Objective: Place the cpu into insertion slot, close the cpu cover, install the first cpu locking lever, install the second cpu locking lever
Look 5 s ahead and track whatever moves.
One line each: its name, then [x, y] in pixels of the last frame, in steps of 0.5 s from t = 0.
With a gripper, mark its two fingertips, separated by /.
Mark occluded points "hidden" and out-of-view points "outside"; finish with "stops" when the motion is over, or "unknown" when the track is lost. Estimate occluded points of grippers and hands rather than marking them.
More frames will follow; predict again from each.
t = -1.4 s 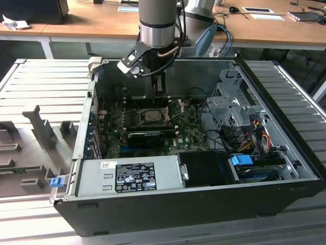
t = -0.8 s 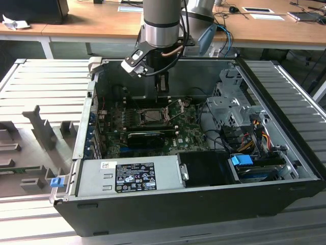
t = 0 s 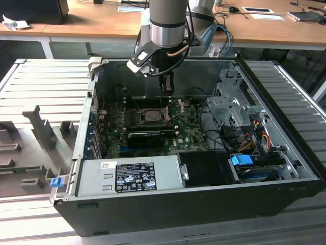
metal CPU socket cover: [175, 110] [175, 110] [175, 110] [175, 110] [175, 110] [175, 110] [175, 110] [174, 110] [172, 109] [170, 109] [168, 109]
gripper: [167, 107]/[167, 107] [169, 107]/[169, 106] [170, 106]/[170, 106] [172, 106]/[172, 106] [174, 106]/[174, 106] [180, 107]/[180, 106] [187, 106]/[187, 106] [191, 106]/[191, 106] [193, 108]/[193, 108] [188, 109]/[188, 109] [180, 110]/[180, 110]

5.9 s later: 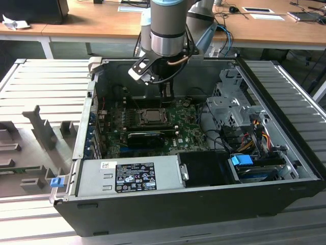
gripper: [167, 112]/[167, 112] [166, 114]/[166, 114] [163, 115]/[163, 115] [158, 115]/[158, 115] [155, 116]/[155, 116] [153, 116]/[153, 116] [153, 112]/[153, 112] [153, 108]/[153, 108] stops

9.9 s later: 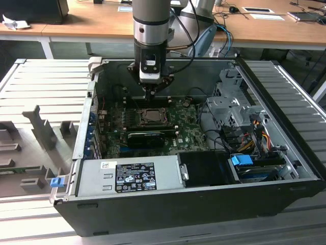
gripper: [151, 104]/[151, 104] [151, 104]/[151, 104] [150, 105]/[150, 105] [150, 105]/[150, 105] [149, 105]/[148, 105] [143, 106]/[143, 106] [143, 107]/[142, 107] [139, 107]/[139, 107] [134, 108]/[134, 108] [128, 108]/[128, 108] [127, 105]/[127, 105]

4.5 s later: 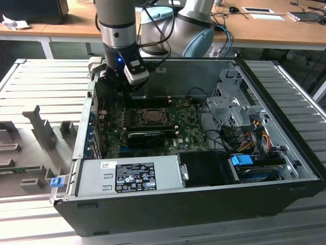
thin metal CPU locking lever: [135, 104] [136, 103] [137, 103] [137, 103] [142, 102] [148, 104] [150, 104] stops
gripper: [128, 108]/[128, 108] [127, 105]/[127, 105] [127, 104]/[127, 104] [131, 103]/[131, 103] [141, 103]/[141, 103] [149, 103]/[149, 103] [150, 105]/[150, 105] [152, 105]/[152, 105] [152, 106]/[152, 106] [155, 107]/[155, 107] [156, 108]/[156, 108]

